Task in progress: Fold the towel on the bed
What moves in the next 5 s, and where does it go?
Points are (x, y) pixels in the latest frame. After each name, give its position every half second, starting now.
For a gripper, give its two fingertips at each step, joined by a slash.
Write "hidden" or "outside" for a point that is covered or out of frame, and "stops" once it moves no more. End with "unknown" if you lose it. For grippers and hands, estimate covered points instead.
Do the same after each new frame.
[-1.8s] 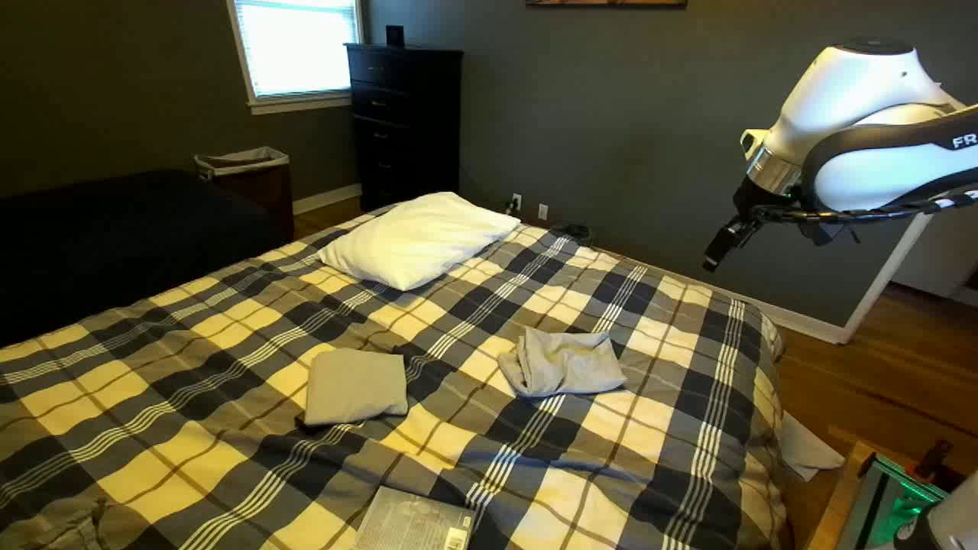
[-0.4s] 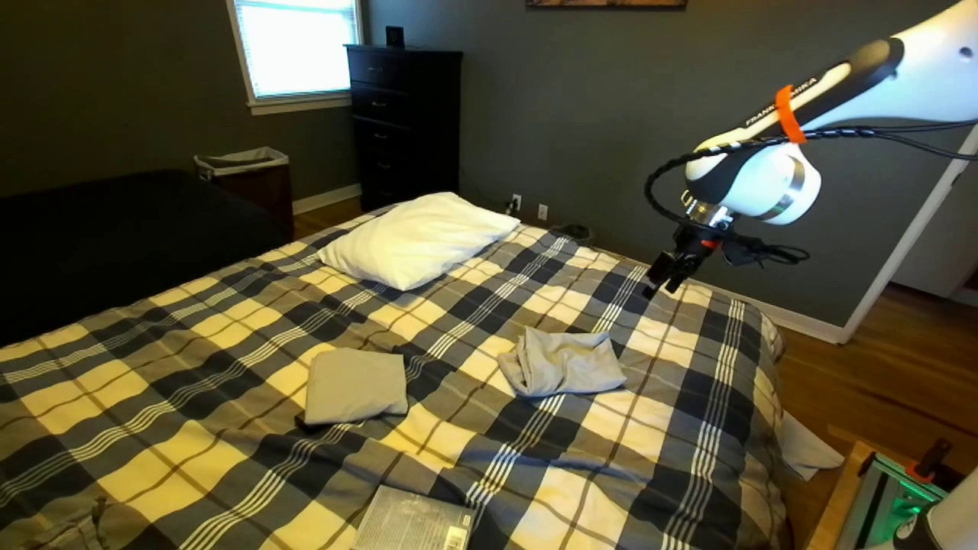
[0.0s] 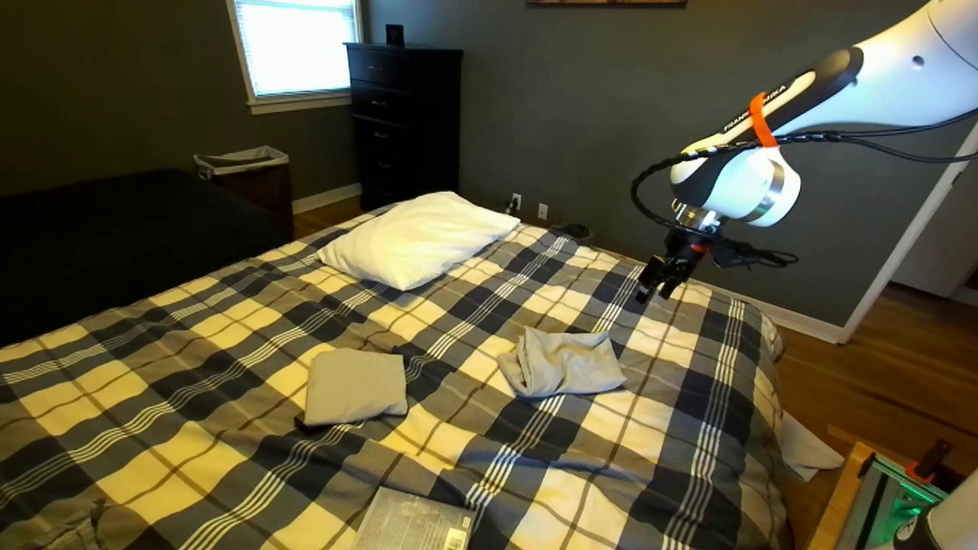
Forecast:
wrinkled grey towel: (562, 362) (562, 362) (562, 362) (562, 362) (562, 362) (562, 362) (562, 362) (564, 362) (585, 359) (599, 356) (582, 365)
gripper: (662, 298)/(641, 303) (663, 319)/(637, 319) (651, 347)/(623, 342) (636, 361)/(609, 355) (630, 363)/(604, 356) (621, 371)/(600, 364) (604, 371)/(590, 365) (597, 369)/(594, 367) (621, 354)/(620, 354) (627, 350)/(626, 350) (586, 367)/(584, 367)

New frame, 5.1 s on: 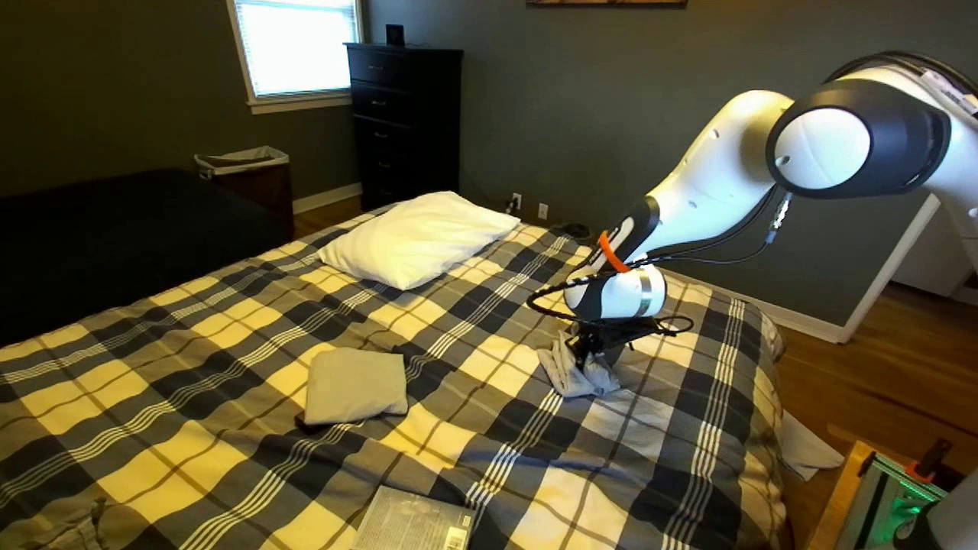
gripper: (583, 367)/(580, 369) (590, 351)/(571, 362) (576, 357)/(549, 367) (578, 373)/(551, 378) (577, 379)/(551, 382) (590, 363)/(567, 368) (624, 369)/(609, 372) (614, 375)/(610, 378) (623, 358)/(618, 371) (611, 326)/(595, 346) (630, 339)/(609, 358)

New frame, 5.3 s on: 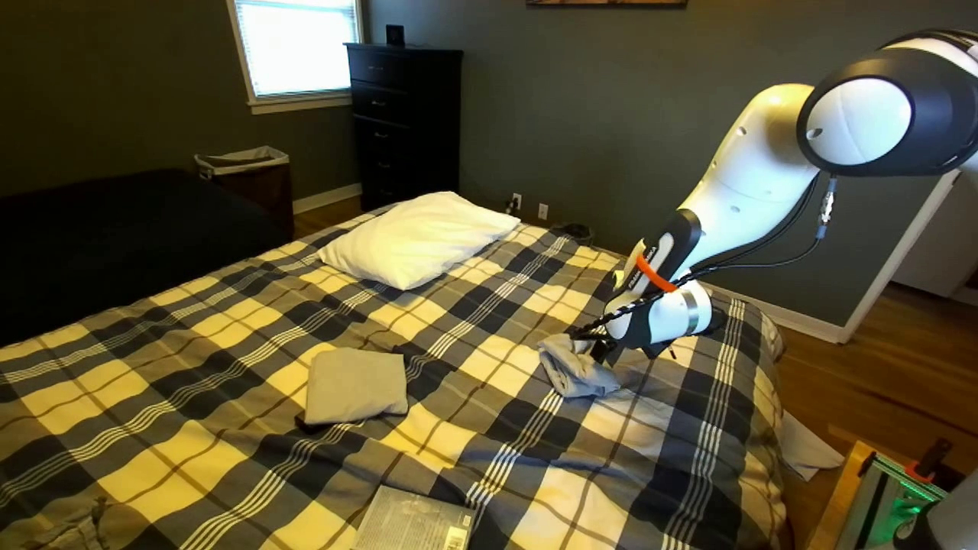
gripper: (619, 345)/(597, 364) (612, 357)/(589, 374) (604, 366)/(581, 381) (599, 372)/(577, 386) (618, 347)/(596, 363) (608, 330)/(587, 346) (589, 337)/(570, 348) (570, 350)/(552, 359) (564, 353)/(545, 363) (567, 355)/(549, 363) (599, 347)/(583, 359)

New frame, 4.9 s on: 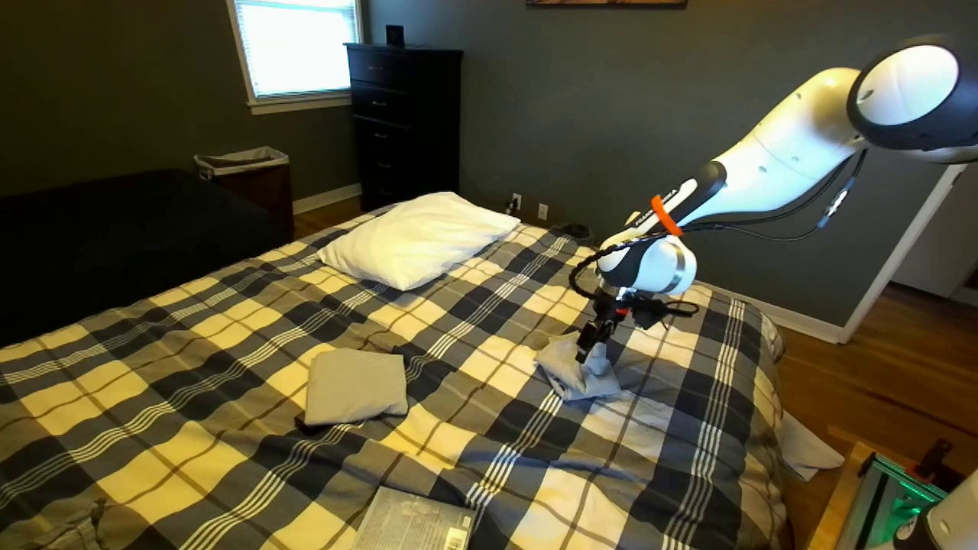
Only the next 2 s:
gripper: (596, 351)/(580, 362) (601, 328)/(585, 341) (626, 347)/(605, 357) (612, 348)/(592, 358) (584, 352)/(566, 361)

